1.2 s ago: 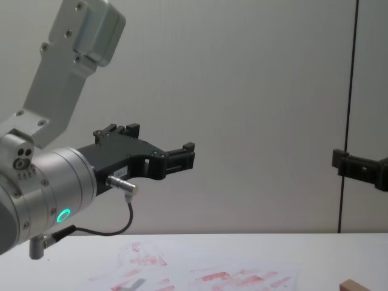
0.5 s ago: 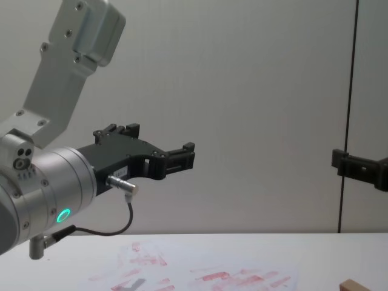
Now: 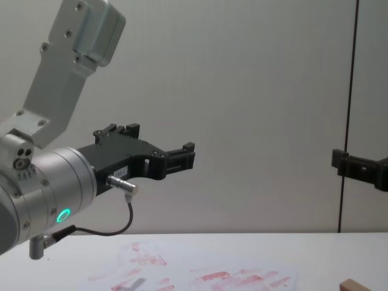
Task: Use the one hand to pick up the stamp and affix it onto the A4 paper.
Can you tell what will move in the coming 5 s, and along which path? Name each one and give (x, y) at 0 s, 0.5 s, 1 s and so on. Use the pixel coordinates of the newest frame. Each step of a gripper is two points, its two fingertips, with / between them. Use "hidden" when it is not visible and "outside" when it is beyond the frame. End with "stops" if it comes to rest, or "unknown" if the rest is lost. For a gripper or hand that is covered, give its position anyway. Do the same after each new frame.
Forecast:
wooden stamp: (353, 287) (353, 287) (353, 287) (353, 287) (353, 287) (353, 287) (352, 287) (349, 288) (342, 275) (311, 242) (263, 239)
right gripper: (336, 158)/(387, 149) (341, 166)/(387, 156) (355, 217)/(387, 204) (353, 264)/(387, 249) (344, 285)/(384, 271) (338, 288)/(373, 278) (333, 290)/(363, 286) (335, 290)/(357, 289) (330, 277)/(347, 274) (297, 243)/(316, 237) (249, 241)/(269, 234)

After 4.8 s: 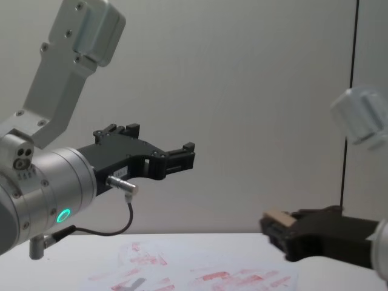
wooden stamp: (279, 224) (239, 261) (233, 285) hidden (238, 278) (261, 247) (311, 238) (327, 259) (343, 280) (344, 287) (343, 289)
right gripper: (265, 226)/(284, 219) (226, 264)/(245, 256) (221, 290)/(239, 285) (216, 290)/(234, 290) (226, 283)/(244, 278) (248, 250)/(268, 243) (297, 241)/(317, 235) (313, 264)/(333, 258) (329, 286)/(348, 280) (330, 290)/(354, 287) (329, 290)/(355, 289)

